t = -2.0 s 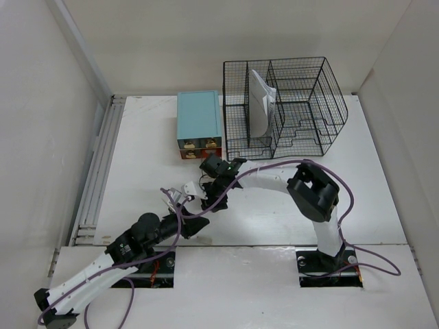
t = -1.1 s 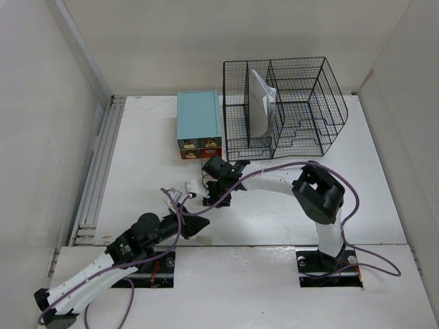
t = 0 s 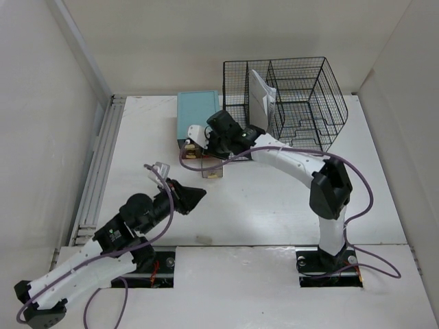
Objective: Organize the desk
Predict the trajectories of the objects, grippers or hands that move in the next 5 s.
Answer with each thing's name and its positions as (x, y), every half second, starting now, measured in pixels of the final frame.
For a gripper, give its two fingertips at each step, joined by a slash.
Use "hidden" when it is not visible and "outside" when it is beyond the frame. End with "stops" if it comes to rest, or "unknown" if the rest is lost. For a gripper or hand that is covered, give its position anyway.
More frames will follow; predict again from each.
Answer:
robot's left gripper: (203, 190)/(205, 190) (189, 179)/(197, 181) (169, 170)/(193, 178) (128, 156)/(142, 155) (129, 160)/(130, 159) (117, 163)/(119, 162) (123, 162)/(125, 161) (120, 162)/(122, 161) (120, 162)/(121, 161) (132, 157)/(134, 157) (134, 157)/(136, 157)
robot's right gripper: (213, 154)/(215, 147) (212, 159)/(213, 153) (210, 166)/(212, 151) (223, 220)/(212, 203) (207, 232)/(199, 218) (206, 245)/(201, 230) (201, 243)/(201, 230) (197, 235)/(198, 229) (191, 214)/(192, 211) (202, 163)/(203, 161) (200, 163)/(201, 161)

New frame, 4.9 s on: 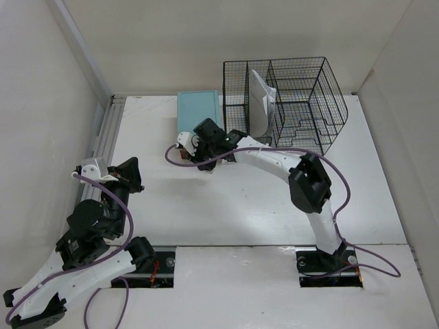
small clear drawer with gold knob: (209, 163) (212, 156) stops
robot's left gripper: (134, 157)/(136, 157) (134, 157)/(136, 157) (152, 159)/(154, 159) (186, 177)/(189, 175) (193, 169)/(197, 159) (205, 163)/(207, 156) (207, 168)/(209, 161) (209, 167)/(211, 158) stops
robot's right gripper: (200, 168)/(201, 165) (203, 150)/(203, 147) (202, 157)/(202, 155) (219, 116)/(220, 113) (222, 118)/(223, 115) (224, 117)/(226, 114) (224, 118)/(225, 115) (224, 120)/(225, 117) (223, 121)/(224, 117) (222, 123)/(223, 120) (222, 124)/(223, 121)

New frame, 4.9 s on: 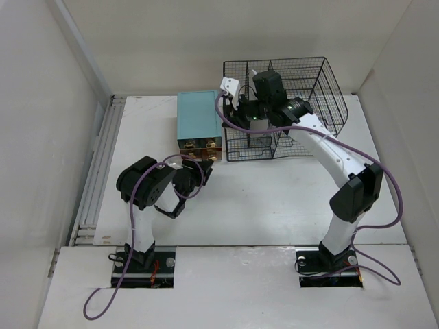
robot's left gripper: (211, 168)/(212, 161) (211, 168)/(213, 162) (213, 163)/(214, 156) (212, 159)/(214, 153) (212, 161)/(213, 154) (211, 163)/(213, 156) (212, 159)/(213, 154) (212, 163)/(213, 158) (212, 175)/(215, 164) (208, 184)/(213, 170) (196, 150)/(196, 149)
robot's right gripper: (222, 124)/(223, 121) (222, 125)/(223, 121) (222, 126)/(223, 123) (222, 127)/(223, 124) (222, 127)/(223, 124) (222, 127)/(223, 124) (222, 127)/(223, 124) (221, 128)/(222, 125) (219, 140)/(219, 137) (209, 151)/(209, 148) (205, 159)/(206, 156)

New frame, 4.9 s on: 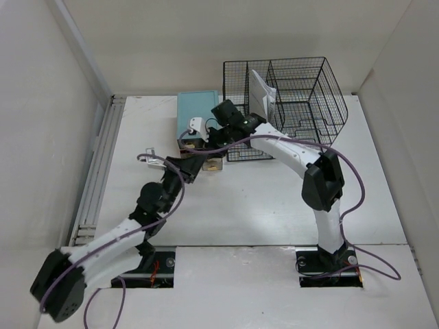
robot's left gripper: (204, 153)/(204, 152) (186, 164)/(187, 163) (177, 168)/(178, 166) (174, 171)/(176, 170) (169, 170)/(171, 168) (164, 170)/(167, 168) (161, 172)/(166, 168) (159, 171)/(171, 165) (154, 167)/(166, 163) (150, 169)/(163, 165) (149, 170)/(161, 166)
robot's right gripper: (207, 157)/(207, 154) (203, 161)/(203, 158) (203, 154)/(204, 151) (205, 156)/(206, 150) (198, 160)/(198, 160) (210, 174)/(210, 174) (214, 155)/(214, 155) (210, 173)/(209, 154) (198, 177)/(198, 177) (185, 165)/(185, 165) (190, 162)/(190, 162)

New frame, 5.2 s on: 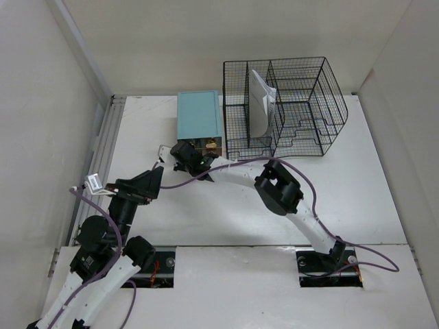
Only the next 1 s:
robot's left gripper: (149, 170)/(161, 166) (148, 171)/(160, 167) (147, 156)/(167, 148)
robot's right gripper: (192, 158)/(192, 158) (190, 185)/(189, 177) (209, 129)/(228, 107)

